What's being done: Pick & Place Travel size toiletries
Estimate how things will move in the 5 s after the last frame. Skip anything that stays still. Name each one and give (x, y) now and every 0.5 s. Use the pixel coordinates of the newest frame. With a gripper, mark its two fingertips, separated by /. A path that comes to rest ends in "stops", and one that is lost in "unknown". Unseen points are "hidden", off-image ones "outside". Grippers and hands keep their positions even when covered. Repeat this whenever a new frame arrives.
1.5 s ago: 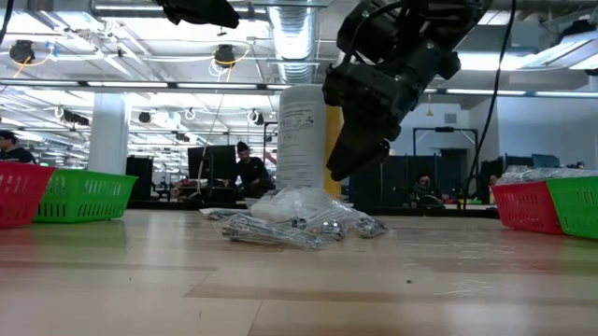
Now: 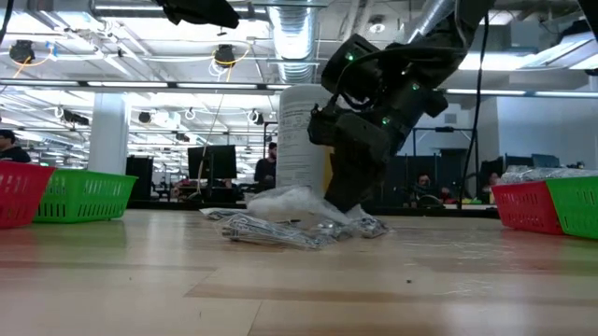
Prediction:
clear bag of cotton swabs: (292, 204) (287, 176) (282, 148) (279, 119) (276, 95) (276, 89) (277, 82) (272, 78) (217, 78) (119, 78) (26, 82)
robot's left gripper: (238, 24)/(239, 21) (238, 24)/(239, 21) (243, 32)/(244, 29) (255, 60)/(258, 49) (259, 69)/(263, 52) (273, 60)/(279, 42) (280, 51)/(283, 45) (281, 47)/(281, 47) (231, 54)/(231, 54) (150, 38)/(150, 38) (45, 61)/(45, 61)
robot's right gripper: (318, 222)/(318, 223) (305, 146)/(305, 146) (297, 113)/(297, 113) (292, 86)/(292, 86) (295, 62)/(295, 62) (298, 42)/(298, 42) (299, 42)/(299, 42) (299, 44)/(299, 44) (300, 52)/(299, 57) (300, 55)/(299, 61) (300, 58)/(299, 63)

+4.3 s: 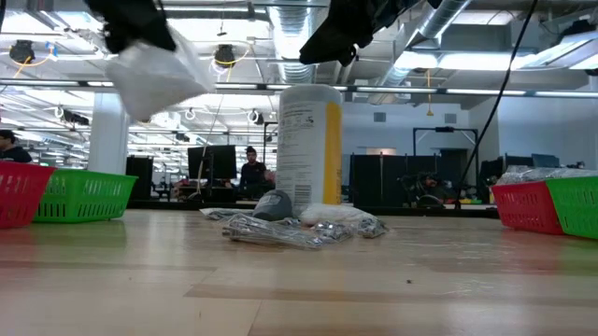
clear bag of cotton swabs: (159, 77) (59, 80) (9, 82) hidden hidden hidden hidden hidden hidden hidden hidden
robot's left gripper: (177, 51)/(177, 51) (92, 56)/(92, 56) (10, 62)/(10, 62) outside outside outside (163, 96)/(166, 76) (218, 137)/(226, 126) (237, 146)/(246, 136) (248, 167)/(264, 153) (257, 183)/(276, 171)

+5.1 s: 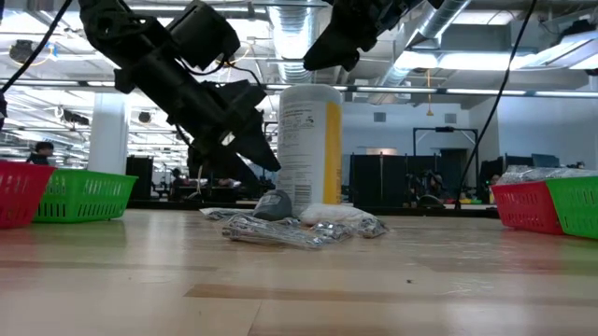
gray deodorant stick: (273, 206) (273, 206) (274, 206) (273, 206) (271, 206) (266, 192) (238, 157) (185, 119) (120, 116) (73, 125) (45, 153)
robot's left gripper: (259, 183)/(278, 172) (258, 182)/(279, 170) (266, 197)/(290, 186) (272, 218)/(298, 212) (271, 220)/(292, 217) (272, 214)/(290, 210) (257, 163)/(271, 155) (204, 140)/(208, 129) (132, 131)/(128, 123) (93, 141)/(86, 138) (56, 173)/(46, 174)

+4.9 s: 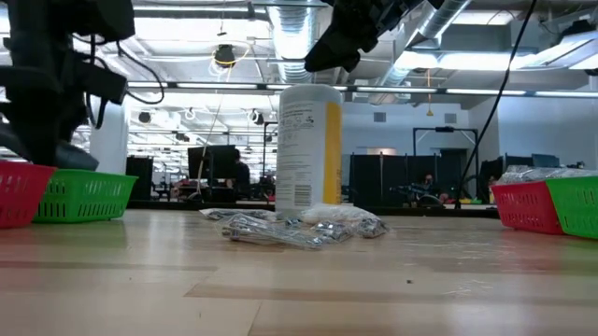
plastic-wrapped metal grooming tool: (277, 225) (277, 225) (277, 225) (277, 225) (277, 225) (277, 225) (277, 225) (277, 225) (277, 225) (280, 202) (285, 173)
robot's left gripper: (60, 169)/(50, 170) (61, 173)/(50, 175) (66, 173)/(54, 174) (125, 160)/(115, 151) (197, 122)/(185, 108) (238, 170)/(223, 169) (246, 192)/(230, 194) (248, 220)/(229, 226) (256, 238)/(237, 242) (247, 243)/(241, 244) (243, 230)/(240, 230)
robot's right gripper: (306, 64)/(305, 70) (305, 64)/(305, 69) (305, 64)/(305, 69) (319, 73)/(318, 79) (324, 67)/(322, 73) (331, 73)/(329, 79) stops

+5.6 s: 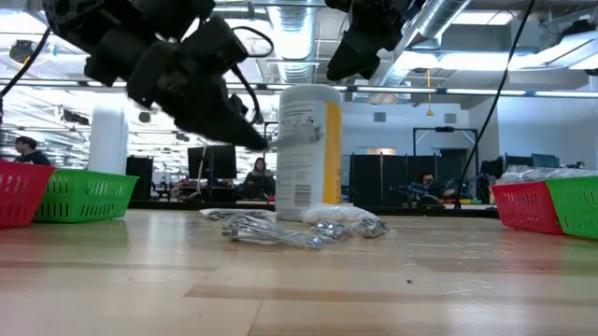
plastic-wrapped metal grooming tool: (291, 139) (293, 128) (296, 118) (298, 110) (299, 106) (299, 104) (300, 105) (330, 113) (402, 125) hidden hidden
robot's left gripper: (268, 150)/(266, 150) (279, 116)/(279, 115) (280, 116)/(280, 115) (282, 114)/(281, 113) (282, 111)/(282, 109) (283, 110)/(282, 109) (283, 110)/(283, 108) (284, 97)/(283, 91) (281, 86)/(279, 79) stops
robot's right gripper: (330, 73)/(329, 80) (325, 68)/(323, 75) (319, 74)/(317, 84) (309, 90)/(307, 104) (306, 111)/(305, 121) (301, 113)/(301, 118) (302, 113)/(302, 115) (323, 116)/(322, 118) (406, 130)/(405, 132) (513, 97)/(511, 100) outside

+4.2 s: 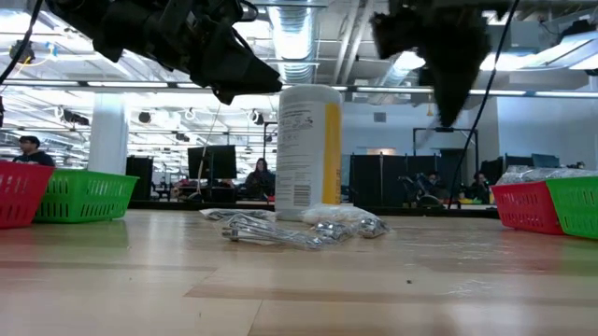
robot's left gripper: (281, 87)/(279, 80) (281, 87)/(279, 80) (281, 87)/(279, 80) (281, 87)/(279, 80) (281, 87)/(279, 80) (281, 87)/(279, 80) (261, 63)/(250, 50) (251, 91)/(237, 79) (249, 157)/(235, 149) (244, 199)/(216, 188) (260, 199)/(227, 187)
robot's right gripper: (449, 127)/(447, 129) (561, 91)/(559, 93) outside outside outside outside outside (595, 123)/(587, 138) (509, 94)/(501, 113) (488, 99)/(483, 115) (482, 101)/(477, 115)

